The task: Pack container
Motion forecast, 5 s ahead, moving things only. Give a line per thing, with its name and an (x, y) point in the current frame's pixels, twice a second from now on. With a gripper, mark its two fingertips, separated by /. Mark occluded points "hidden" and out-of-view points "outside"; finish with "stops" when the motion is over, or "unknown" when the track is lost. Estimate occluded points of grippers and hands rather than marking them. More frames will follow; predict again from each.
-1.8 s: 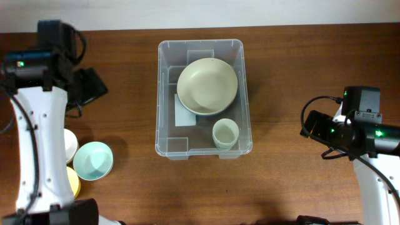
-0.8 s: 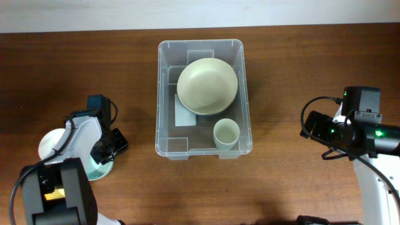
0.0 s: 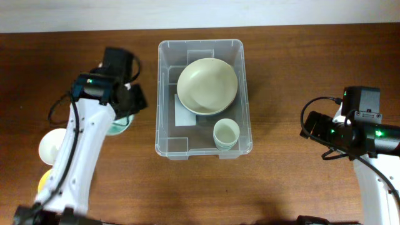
small teal bowl: (114, 117) (168, 120) (189, 133) (193, 133) (194, 133) (194, 133) (194, 133) (194, 133) (194, 133) hidden hidden
small white bowl: (59, 147) (59, 147) (59, 147) (59, 147) (59, 147) (60, 146) (67, 146) (97, 106) (177, 114) (194, 131) (194, 131)
robot's left gripper: (134, 106)/(134, 106) (198, 114)/(198, 114) (202, 131)/(207, 131) (140, 104)/(165, 96) (49, 125)/(72, 105) (74, 147)/(93, 133) (86, 138)/(86, 138) (118, 93)/(118, 93) (200, 110)/(200, 110) (201, 127)/(215, 128) (88, 111)/(108, 98)

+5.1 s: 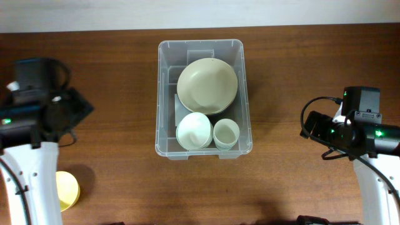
small yellow bowl: (59, 191) (59, 191) (61, 190) (66, 185) (91, 143) (149, 115) (173, 121) (186, 128) (192, 131) stops
robot's left gripper: (60, 126)/(83, 106) (66, 182)/(80, 157) (76, 192)/(86, 174) (82, 177)/(82, 176) (90, 126)/(90, 126) (171, 100)/(171, 100) (202, 118)/(203, 118) (186, 119)/(218, 119) (196, 116)/(197, 116) (202, 119)/(202, 119) (210, 129)/(210, 129)

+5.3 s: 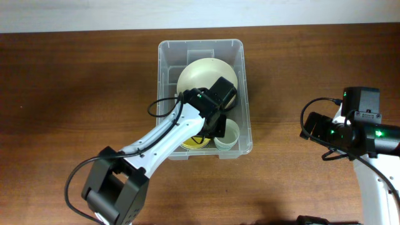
robot's left gripper: (210, 132)/(210, 132) (194, 113)/(202, 114) (122, 88)/(145, 81) (90, 90)/(111, 79) (81, 93)/(103, 82) (72, 71)/(105, 64) (77, 72)/(110, 70) (77, 83)/(113, 83) (98, 131)/(132, 131) (101, 135)/(134, 135) (103, 136)/(135, 135)
robot's right gripper: (306, 128)/(338, 143) (306, 128)/(338, 143) (282, 100)/(314, 108) (253, 96)/(276, 98) (242, 93)/(265, 92) (267, 68)/(295, 69) (287, 59)/(317, 65) (304, 78)/(337, 88) (301, 132)/(334, 142) (302, 132)/(335, 142) (302, 136)/(335, 145)

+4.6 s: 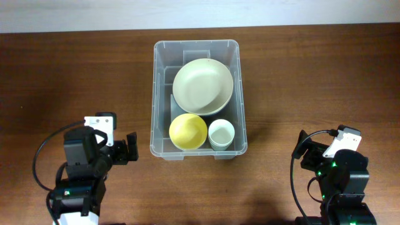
robot's left gripper: (102, 136)/(135, 135) (103, 137)/(135, 135) (103, 137)/(135, 135) (103, 137)/(135, 135) (103, 137)/(135, 135) (103, 137)/(135, 135) (112, 150)/(145, 152) (108, 136)/(143, 142) (109, 139)/(144, 146) stops
robot's right gripper: (302, 132)/(335, 142) (302, 138)/(335, 147) (286, 140)/(317, 142) (281, 139)/(315, 134) stops

